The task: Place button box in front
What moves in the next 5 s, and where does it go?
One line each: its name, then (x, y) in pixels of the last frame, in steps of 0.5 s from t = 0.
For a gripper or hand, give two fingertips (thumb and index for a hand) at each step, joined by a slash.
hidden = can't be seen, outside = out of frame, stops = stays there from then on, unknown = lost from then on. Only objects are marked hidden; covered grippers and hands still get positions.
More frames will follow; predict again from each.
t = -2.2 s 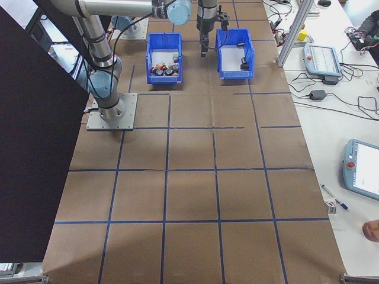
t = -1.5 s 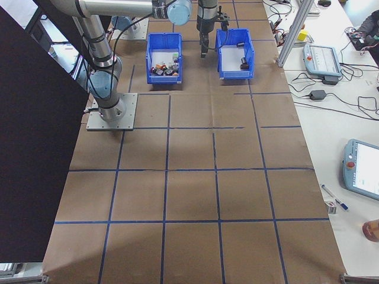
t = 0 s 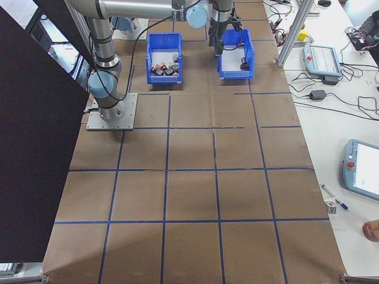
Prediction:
blue bin with dark parts: (235, 53) (235, 53) (235, 53) (235, 53) (235, 53) (235, 53) (235, 53) (235, 53) (238, 53) (246, 54) (249, 58)
robot's left gripper: outside outside outside outside outside outside/(185, 7) (170, 9)/(177, 17) (153, 23)/(166, 27) (145, 38)/(159, 38) (144, 45)/(157, 45) (150, 54)/(153, 54)
robot's right gripper: (211, 47)/(216, 59) (227, 40)/(238, 50) (226, 32)/(240, 37) (224, 30)/(238, 34) (223, 31)/(238, 35) (219, 35)/(233, 39) (212, 43)/(225, 47) (214, 46)/(223, 48) (220, 47)/(221, 47) (225, 44)/(225, 44) (236, 49)/(237, 49)

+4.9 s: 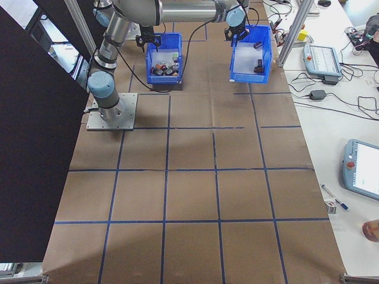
blue bin with colored buttons: (164, 59) (174, 51) (183, 43) (196, 37) (220, 38) (226, 45) (232, 52) (233, 56) stops
blue bin with dark parts: (251, 54) (243, 69) (234, 83) (226, 95) (221, 98) (221, 98) (221, 98) (220, 98) (216, 99) (201, 98) (188, 95)
robot's left gripper: (148, 53)/(154, 53) (152, 54)/(152, 54) (160, 47)/(160, 47) (181, 32)/(181, 32) (204, 36)/(204, 36) (213, 47)/(214, 47) (216, 51)/(217, 51) (213, 52)/(222, 51) (210, 44)/(225, 43) (200, 13)/(213, 16) outside
robot's right gripper: (234, 46)/(235, 46) (235, 65)/(236, 65) (218, 80)/(219, 80) (203, 88)/(204, 88) (200, 91)/(201, 90) (200, 91)/(201, 91) (200, 91)/(201, 91) (200, 91)/(201, 91) (196, 91)/(197, 91) (181, 91)/(182, 91) (169, 89)/(170, 89)

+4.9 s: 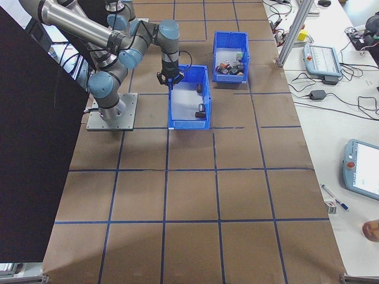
blue bin with dark parts: (189, 97) (185, 87) (181, 78) (178, 70) (178, 67) (178, 65) stops
human hand: outside outside outside outside outside outside (352, 5)/(349, 4) (340, 5)/(336, 3) (329, 6)/(323, 3) (324, 6)/(319, 2) (324, 6)/(319, 2)
robot's right gripper: (171, 89)/(172, 89) (166, 86)/(167, 86) (164, 74)/(165, 74) (163, 63)/(164, 63) (162, 55)/(163, 55) (160, 55)/(167, 55) (157, 54)/(171, 53) (161, 51)/(176, 51) (165, 45)/(180, 47) (181, 52)/(194, 59) (195, 49)/(201, 61)

